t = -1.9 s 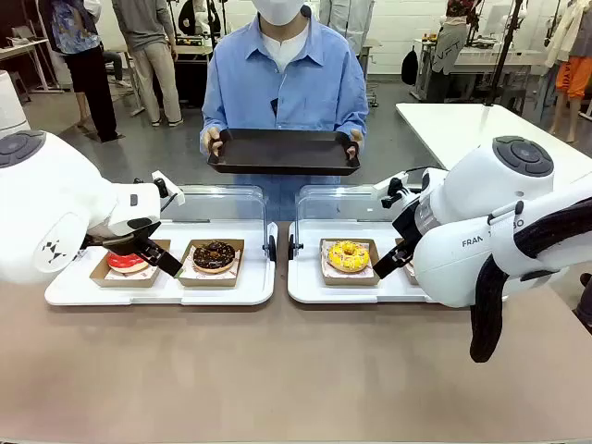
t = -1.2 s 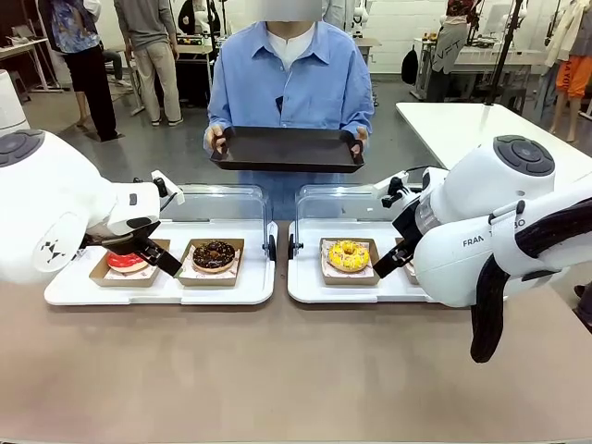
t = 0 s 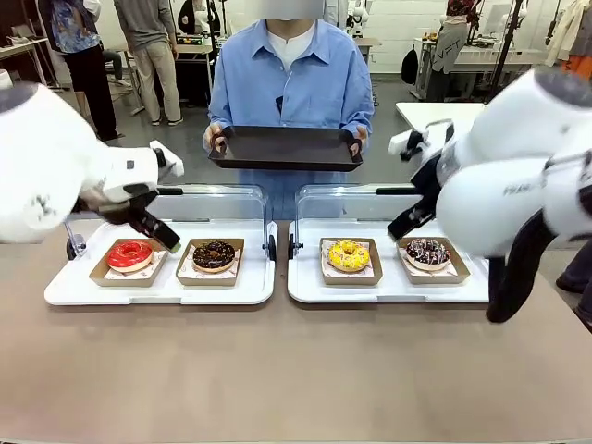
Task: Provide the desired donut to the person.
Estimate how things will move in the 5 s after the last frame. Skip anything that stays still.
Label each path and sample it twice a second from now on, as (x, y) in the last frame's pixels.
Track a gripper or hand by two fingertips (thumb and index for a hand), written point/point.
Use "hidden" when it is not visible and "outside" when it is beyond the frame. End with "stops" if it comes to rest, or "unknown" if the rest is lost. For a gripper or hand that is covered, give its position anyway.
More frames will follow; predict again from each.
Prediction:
hand on the left: (219, 132)/(223, 140) (220, 132)/(224, 140) (221, 131)/(224, 140) (222, 130)/(225, 139) (221, 130)/(224, 139) (221, 130)/(225, 139) (222, 131)/(225, 140) (221, 131)/(224, 139) (220, 133)/(224, 139) (220, 132)/(224, 138) (201, 122)/(202, 131)
robot's left gripper: (175, 249)/(145, 230) (156, 189)/(123, 165) (142, 161)/(106, 137) (144, 165)/(108, 141) (146, 171)/(141, 151) (74, 138)/(100, 125) (43, 131)/(70, 125) outside/(21, 125) (9, 142)/(26, 131) (2, 141)/(22, 130) (2, 141)/(22, 130)
robot's right gripper: (427, 217)/(393, 236) (457, 162)/(419, 181) (469, 144)/(427, 165) (469, 145)/(427, 165) (456, 143)/(442, 157) (474, 141)/(490, 148) (508, 143)/(527, 153) (529, 143)/(546, 155) stops

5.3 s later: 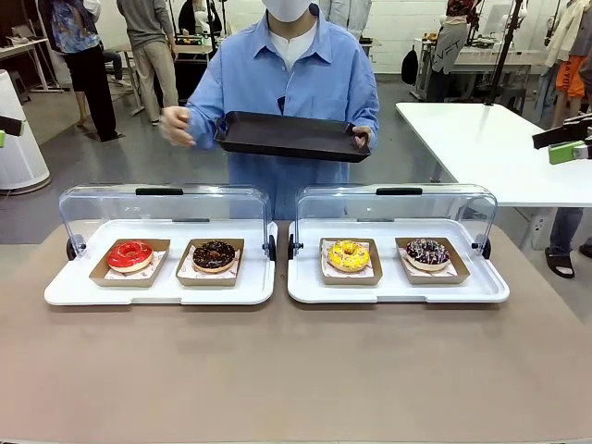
hand on the left: (187, 115)/(186, 127) (108, 151)/(100, 165) (110, 155)/(100, 177) (110, 159)/(100, 187) (108, 157)/(99, 186) (115, 155)/(106, 184) (122, 151)/(112, 178) (124, 152)/(114, 178) stops
hand on the right: (353, 130)/(356, 140) (352, 120)/(354, 130) (349, 116)/(352, 127) (347, 113)/(350, 125) (346, 115)/(349, 128) (346, 118)/(348, 130) (351, 122)/(353, 135) stops
robot's left gripper: (2, 141)/(22, 130) (2, 141)/(22, 130) (2, 141)/(22, 130) (2, 141)/(22, 130) (5, 151)/(24, 133) (27, 197)/(50, 164) (67, 252)/(89, 222) (96, 269)/(111, 235) (98, 271)/(112, 237) (98, 272)/(112, 238) (107, 287)/(122, 255)

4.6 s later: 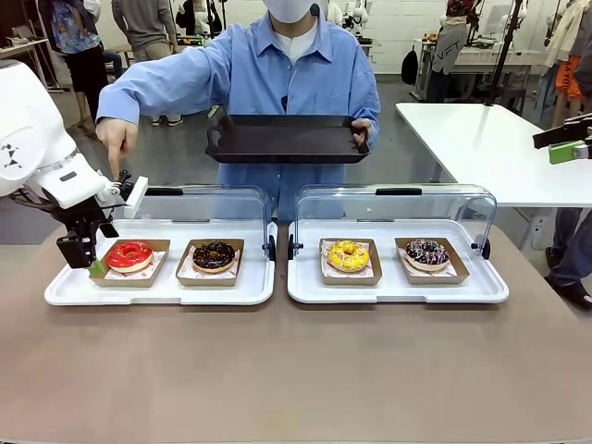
red glazed donut in a cardboard box: (130, 263) (130, 263) (130, 263) (130, 263) (130, 263) (130, 263) (130, 263) (131, 262) (131, 260) (130, 259) (116, 262)
hand on the left: (126, 153)/(117, 179) (126, 154)/(117, 181) (127, 154)/(117, 182) (127, 154)/(117, 181) (129, 153)/(118, 181) (129, 153)/(118, 182) (129, 153)/(118, 182) (128, 153)/(118, 182) (128, 153)/(118, 183) (143, 144)/(132, 158) (191, 130)/(187, 142)
robot's left gripper: (99, 274)/(113, 241) (108, 288)/(124, 257) (114, 295)/(129, 265) (120, 292)/(135, 263) (129, 291)/(144, 263) (132, 294)/(147, 266) (142, 285)/(145, 279) (144, 282)/(144, 281) (144, 281)/(144, 280) (143, 279)/(143, 278) (132, 280)/(132, 280)

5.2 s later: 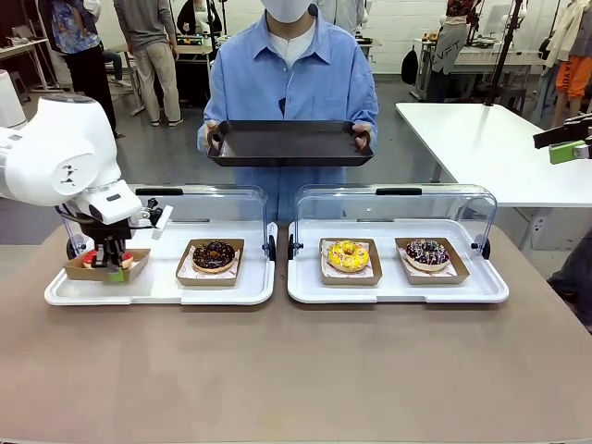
red glazed donut in a cardboard box: (107, 264) (68, 271) (50, 250) (43, 207) (45, 199) (46, 200) (46, 200) (54, 192) (92, 152) (180, 134) (216, 129)
black serving tray: (290, 143) (289, 143) (288, 143) (288, 142) (289, 139) (286, 149) (281, 169) (279, 168) stops
hand on the left: (216, 125)/(217, 142) (222, 128)/(218, 142) (222, 127)/(218, 140) (223, 126)/(218, 139) (221, 124)/(216, 137) (212, 133)/(205, 146) (204, 150)/(197, 164) (203, 149)/(196, 164) (200, 148)/(193, 163) stops
hand on the right: (353, 128)/(357, 140) (353, 128)/(358, 142) (353, 128)/(359, 142) (353, 127)/(360, 141) (356, 124)/(363, 138) (357, 130)/(367, 145) (357, 149)/(368, 164) stops
robot's left gripper: (118, 281)/(118, 280) (82, 289)/(82, 289) (63, 275)/(63, 275) (58, 223)/(59, 223) (58, 216)/(59, 215) (59, 215)/(60, 215) (59, 215)/(59, 215) (60, 215)/(60, 214) (108, 168)/(109, 168) (207, 146)/(207, 146) (237, 137)/(237, 137)

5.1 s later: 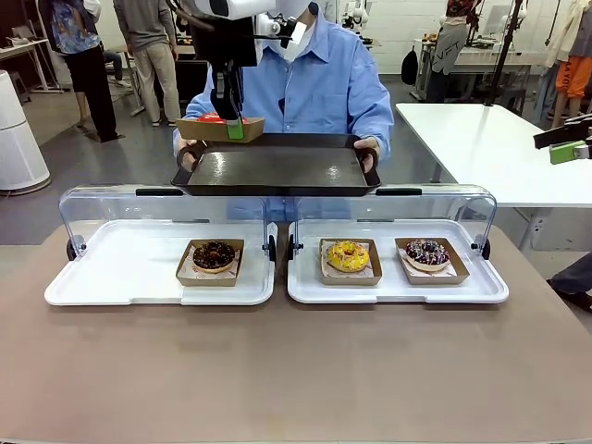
red glazed donut in a cardboard box: (220, 129) (225, 140) (222, 152) (224, 157) (223, 158) (222, 155) (221, 152) (219, 149) (231, 136) (242, 145) (244, 145)
black serving tray: (276, 166) (276, 165) (275, 165) (273, 165) (272, 165) (271, 161) (270, 157) (268, 153) (275, 142) (283, 150) (285, 150)
hand on the left: (197, 143)/(193, 160) (197, 144)/(194, 160) (196, 143)/(192, 160) (195, 143)/(191, 160) (193, 143)/(189, 160) (191, 140)/(188, 157) (190, 137)/(186, 154) (188, 133)/(185, 151) (203, 124)/(200, 141) (213, 133)/(213, 151) (216, 134)/(216, 151)
hand on the right: (355, 145)/(364, 161) (355, 143)/(364, 160) (355, 143)/(364, 160) (354, 144)/(362, 161) (352, 144)/(359, 161) (349, 140)/(357, 158) (346, 136)/(355, 155) (343, 132)/(353, 151) (343, 127)/(352, 141) (343, 135)/(351, 149) (344, 137)/(352, 150)
robot's left gripper: (238, 138)/(238, 137) (241, 148)/(241, 148) (238, 159)/(239, 159) (236, 162)/(240, 147) (233, 162)/(239, 144) (232, 162)/(239, 143) (205, 168)/(218, 150) (112, 206)/(138, 180) (73, 215)/(101, 187) stops

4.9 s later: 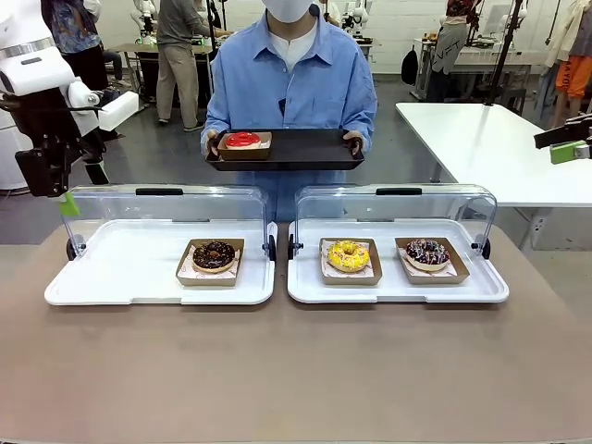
red glazed donut in a cardboard box: (244, 145) (243, 146) (244, 145) (246, 146) (245, 147) (242, 148) (234, 147) (232, 146) (230, 144) (224, 146) (222, 147)
black serving tray: (285, 150) (283, 151) (285, 150) (286, 151) (285, 152) (282, 153) (275, 151) (271, 151) (268, 148) (263, 150) (261, 151)
hand on the left: (216, 134)/(216, 151) (215, 135)/(216, 151) (216, 134)/(216, 150) (218, 135)/(218, 151) (220, 137)/(218, 151) (219, 139)/(216, 153) (212, 138)/(208, 153) (210, 137)/(205, 152) (208, 135)/(204, 150) (202, 137)/(198, 151) (199, 137)/(196, 152)
hand on the right: (344, 137)/(352, 150) (342, 137)/(351, 150) (343, 137)/(352, 149) (344, 138)/(353, 150) (344, 138)/(353, 151) (343, 136)/(350, 151) (352, 134)/(355, 154) (358, 128)/(365, 136) (352, 159)/(341, 186) stops
robot's left gripper: (74, 215)/(102, 187) (70, 213)/(102, 185) (45, 187)/(84, 160) (15, 201)/(39, 177) (3, 211)/(30, 185) stops
robot's right gripper: (536, 143)/(551, 155) (536, 143)/(551, 155) (536, 143)/(551, 155) (536, 143)/(551, 155) (536, 143)/(551, 155) (536, 143)/(551, 155) (536, 143)/(551, 155) (536, 143)/(551, 155) (536, 143)/(551, 155) (536, 143)/(551, 155) (506, 156)/(524, 180)

